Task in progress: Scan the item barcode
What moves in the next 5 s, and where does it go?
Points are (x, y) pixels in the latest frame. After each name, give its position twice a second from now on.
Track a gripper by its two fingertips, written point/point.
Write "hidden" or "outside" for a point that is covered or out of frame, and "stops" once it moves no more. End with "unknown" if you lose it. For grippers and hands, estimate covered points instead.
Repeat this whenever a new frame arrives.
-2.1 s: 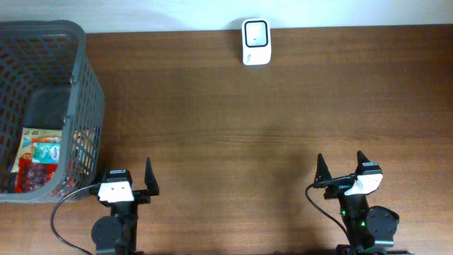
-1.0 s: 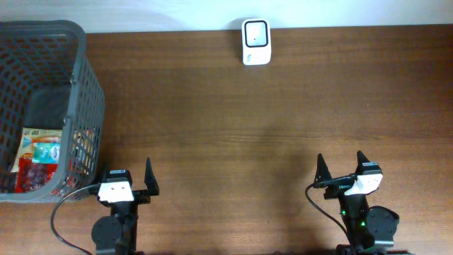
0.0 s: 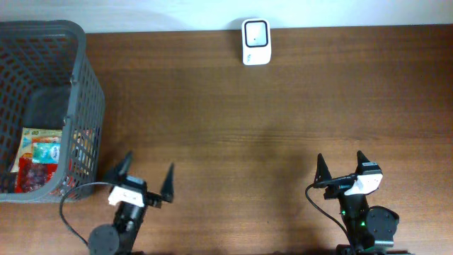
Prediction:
teal tissue pack: (47, 152) (47, 152) (47, 152) (47, 152) (47, 152) (47, 152) (48, 152) (46, 141) (41, 111) (121, 116) (201, 122)
robot's left gripper: (131, 152)/(169, 163) (91, 148)/(148, 164) (74, 94)/(127, 100) outside outside/(14, 93) (22, 147)/(46, 117) (47, 156)/(67, 128) (50, 144)/(50, 144) (12, 84)/(12, 84) (192, 69)/(192, 69) (242, 114)/(251, 115)

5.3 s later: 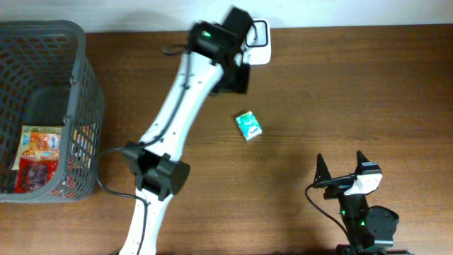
orange tissue pack: (45, 142) (45, 142) (45, 142) (46, 141) (48, 139) (85, 116) (173, 119) (230, 129) stops
robot's left gripper: (224, 88)/(242, 89) (54, 34)/(99, 15) outside/(14, 97) (43, 143)/(55, 123) (51, 139)/(51, 139) (58, 57)/(58, 57) (235, 101)/(235, 101) (226, 115)/(231, 114) (142, 52)/(190, 49) outside/(14, 81) (36, 160)/(55, 128)

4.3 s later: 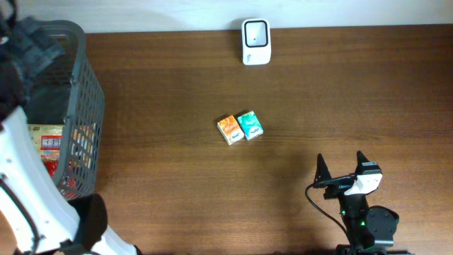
red Hacks candy bag: (42, 176) (42, 176) (42, 176) (44, 173) (51, 113) (135, 78) (231, 108) (237, 106) stops
pale yellow printed packet: (47, 147) (47, 147) (47, 147) (47, 146) (47, 145) (47, 145) (47, 145) (47, 145) (47, 145) (49, 142) (55, 78)
robot's left gripper: outside/(35, 40) (28, 158)/(49, 125) (40, 177)/(59, 148) (51, 174)/(51, 174) (0, 113)/(0, 113) (194, 66)/(194, 66) (212, 98)/(232, 96) outside/(30, 54) (30, 149)/(50, 118) (57, 151)/(65, 138) (29, 100)/(29, 100)

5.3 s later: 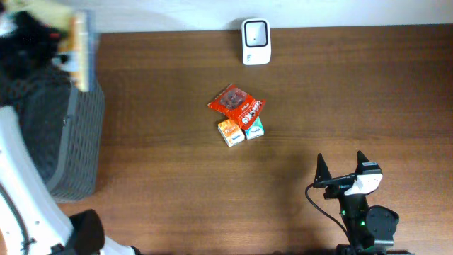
teal tissue pack: (252, 126) (252, 126) (252, 126) (252, 126) (253, 129) (254, 137) (255, 144) (257, 152) (259, 157) (260, 159) (261, 163)
orange tissue pack: (231, 132) (231, 132) (231, 132) (231, 132) (229, 133) (225, 138) (221, 142) (216, 145) (212, 147) (207, 152) (197, 161)
red Hacks candy bag: (237, 106) (237, 106) (238, 106) (238, 106) (237, 107) (235, 111) (232, 116) (233, 118) (237, 117) (233, 134) (226, 168)
pale yellow printed packet: (58, 39) (256, 115) (290, 126) stops
robot's left gripper: (66, 31)/(66, 31) (253, 105)/(253, 105) (241, 88)/(273, 91) (144, 31)/(193, 27) (223, 115)/(256, 119) (257, 103)/(257, 103) (245, 104)/(247, 104) (231, 150)/(231, 150) (246, 75)/(246, 75) (230, 129)/(230, 129) (239, 126)/(239, 126)

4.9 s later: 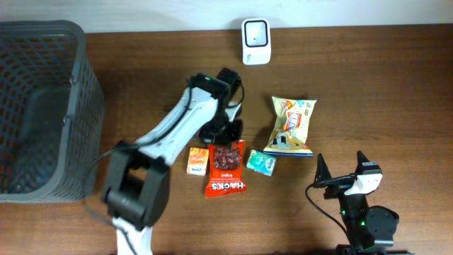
red Hacks candy bag: (226, 168) (226, 168) (226, 168) (226, 168) (234, 192) stops
robot's left gripper: (230, 150)/(230, 150) (260, 146)/(260, 146) (258, 185)/(258, 185) (219, 131)/(219, 131) (222, 157)/(222, 157) (192, 106)/(215, 104) (187, 102)/(220, 99) (188, 102)/(220, 99) (188, 102)/(220, 99) (193, 102)/(215, 100) (205, 105)/(227, 105)

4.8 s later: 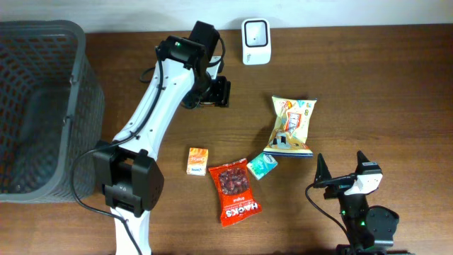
pale yellow printed packet: (290, 126) (290, 126) (290, 126) (291, 126) (290, 127) (273, 105) (234, 62) (197, 52) (189, 84) (189, 118) (193, 120)
robot's left gripper: (205, 105)/(228, 105) (205, 105)/(227, 105) (207, 100)/(229, 100) (259, 132)/(288, 135) (269, 145)/(288, 149) (268, 136)/(268, 136) (211, 79)/(211, 79) (180, 64)/(180, 64) (231, 98)/(236, 99) (159, 86)/(191, 84) (166, 107)/(195, 102)

